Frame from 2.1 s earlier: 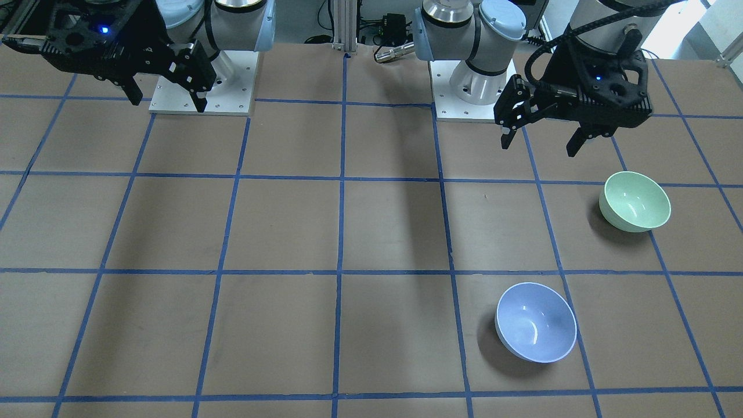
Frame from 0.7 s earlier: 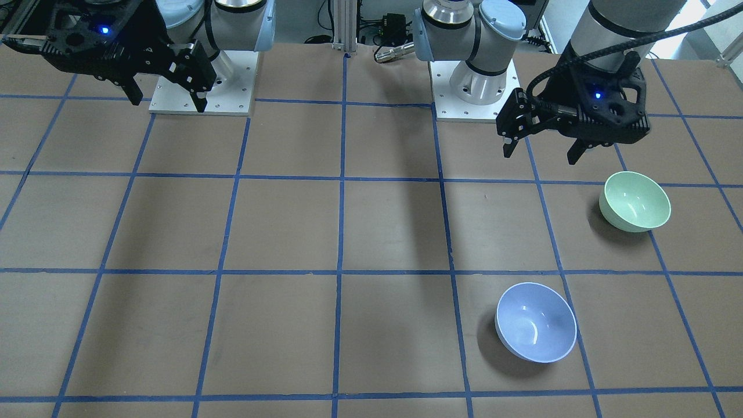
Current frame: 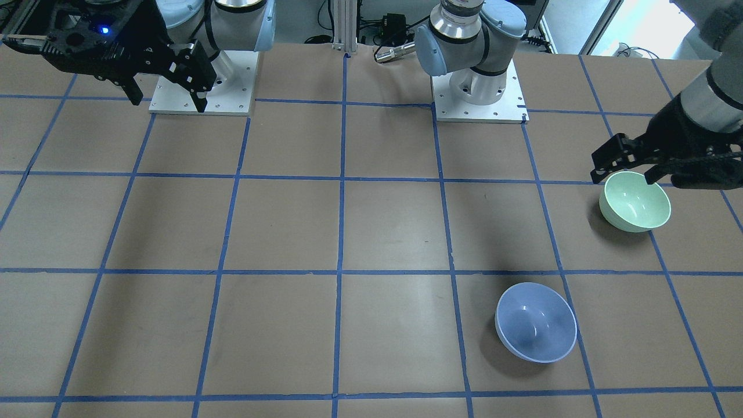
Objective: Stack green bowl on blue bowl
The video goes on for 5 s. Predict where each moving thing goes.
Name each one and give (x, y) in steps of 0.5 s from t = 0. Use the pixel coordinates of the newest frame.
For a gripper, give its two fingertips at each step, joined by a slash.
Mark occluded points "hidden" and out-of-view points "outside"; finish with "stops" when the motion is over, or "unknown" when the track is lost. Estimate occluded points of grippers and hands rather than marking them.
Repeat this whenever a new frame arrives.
robot's left gripper: (641, 180)/(592, 179) (694, 184)/(649, 182) (707, 187)/(670, 181) (695, 191)/(662, 185) (681, 200)/(650, 196) (665, 203)/(637, 198) (656, 204)/(630, 200) (643, 206)/(635, 204) (641, 208)/(638, 208) (645, 204)/(642, 203) (663, 207)/(661, 207)

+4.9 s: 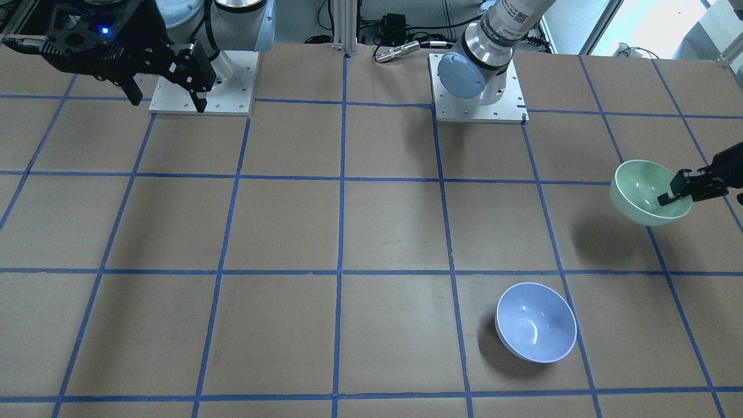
green bowl: (651, 193) (633, 219) (614, 245) (596, 270) (579, 292) (573, 302) (568, 305) (562, 306) (555, 307) (546, 314) (540, 319)
robot's left gripper: (660, 204)/(658, 203) (655, 225)/(652, 225) (629, 248)/(626, 248) (610, 266)/(607, 266) (593, 286)/(590, 287) (592, 297)/(589, 298) (584, 299)/(581, 300) (575, 301)/(572, 302) (572, 302)/(569, 303) (579, 301)/(565, 305) (597, 289)/(559, 298)

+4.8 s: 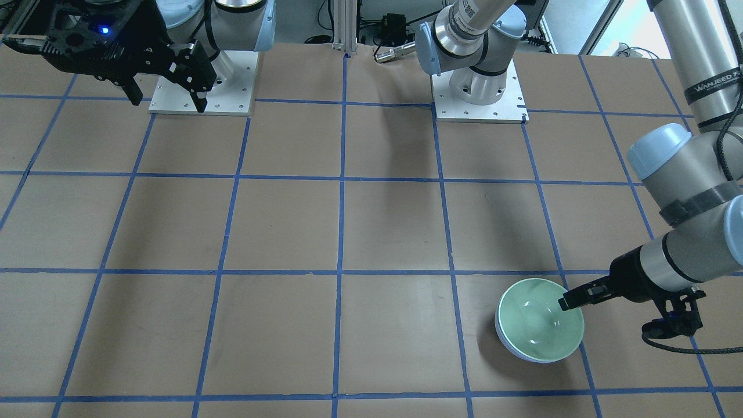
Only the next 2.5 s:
robot's left gripper: (589, 297)/(562, 305) (592, 272)/(548, 280) (552, 211)/(498, 212) (546, 163)/(490, 162) (530, 159)/(473, 156) (528, 157)/(471, 154)

